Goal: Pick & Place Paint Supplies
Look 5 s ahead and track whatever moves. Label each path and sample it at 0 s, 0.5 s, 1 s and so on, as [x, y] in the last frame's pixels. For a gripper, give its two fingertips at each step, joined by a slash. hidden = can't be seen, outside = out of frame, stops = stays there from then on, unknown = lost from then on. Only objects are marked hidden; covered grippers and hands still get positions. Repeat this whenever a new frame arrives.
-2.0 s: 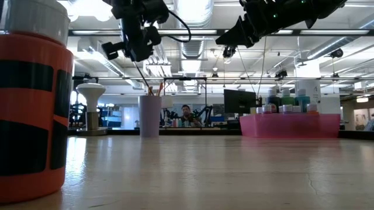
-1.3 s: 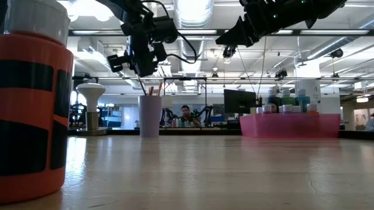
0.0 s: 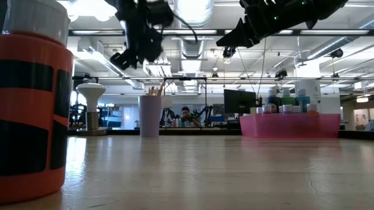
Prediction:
orange paint bottle with black stripes: [32, 101] [32, 101] [32, 101] [32, 101] [32, 101] [32, 101] [32, 101] [69, 104] [116, 107] [162, 111] [174, 112]
robot's left gripper: [140, 62]/[134, 66] [156, 43]/[154, 36] [135, 56]/[128, 49] [100, 78]/[66, 55] [89, 100]/[31, 84] [74, 131]/outside [97, 110]/outside [111, 105]/outside [151, 106]/[93, 106] [186, 96]/[164, 96] [193, 100]/[179, 101]
robot's right gripper: [217, 44]/[217, 44] [217, 46]/[217, 46] [219, 50]/[219, 50] [226, 63]/[226, 63] [225, 63]/[225, 63] [226, 64]/[226, 64] [228, 66]/[228, 66] [225, 10]/[225, 10] outside outside outside

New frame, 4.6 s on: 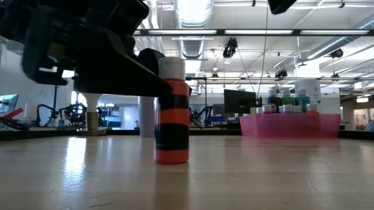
orange paint bottle with black stripes: [172, 111] [174, 112] [177, 112] [178, 112] [182, 106] [196, 79] [214, 53] [228, 33] [230, 36] [230, 37] [243, 50]
robot's left gripper: [190, 94]/[173, 94] [193, 99]/[179, 99] [201, 105]/[191, 107] [200, 112]/[190, 115] [200, 110]/[192, 113] [216, 79]/[210, 76] [228, 57]/[225, 52] [245, 35]/[243, 28] [246, 36]/[245, 29] [245, 38]/[244, 32] [205, 73]/[204, 73]
robot's right gripper: outside outside outside outside outside outside outside/[205, 8] outside/[204, 11] [210, 1]/[207, 15] [210, 2]/[207, 15] [219, 16]/[216, 27]

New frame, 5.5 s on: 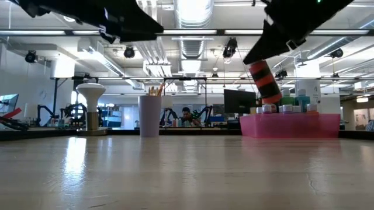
orange paint bottle with black stripes: [264, 77] [273, 81] [281, 87] [283, 98] [282, 109] [280, 119] stops
robot's left gripper: [157, 39]/[164, 33] [146, 28]/[152, 20] [146, 28]/[153, 21] [147, 29]/[153, 22] [147, 30]/[154, 23] [147, 30]/[154, 23] [147, 31]/[154, 25] [147, 32]/[154, 27] stops
robot's right gripper: [245, 62]/[247, 62] [262, 63]/[267, 64] [272, 75]/[278, 75] [276, 87]/[283, 87] [274, 98]/[280, 98] [275, 110]/[283, 111] [272, 104]/[282, 104] [268, 73]/[281, 75] [248, 7]/[247, 12] [267, 26]/[267, 26] [287, 37]/[287, 37]

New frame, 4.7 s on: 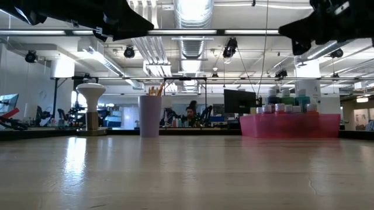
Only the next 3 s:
robot's left gripper: [147, 34]/[154, 28] [147, 34]/[154, 29] [136, 32]/[142, 25] [100, 23]/[77, 12] [94, 62]/[75, 56] [93, 56]/[74, 49] [93, 56]/[74, 50]
robot's right gripper: [278, 30]/[277, 30] [284, 51]/[284, 51] [283, 81]/[283, 81] stops

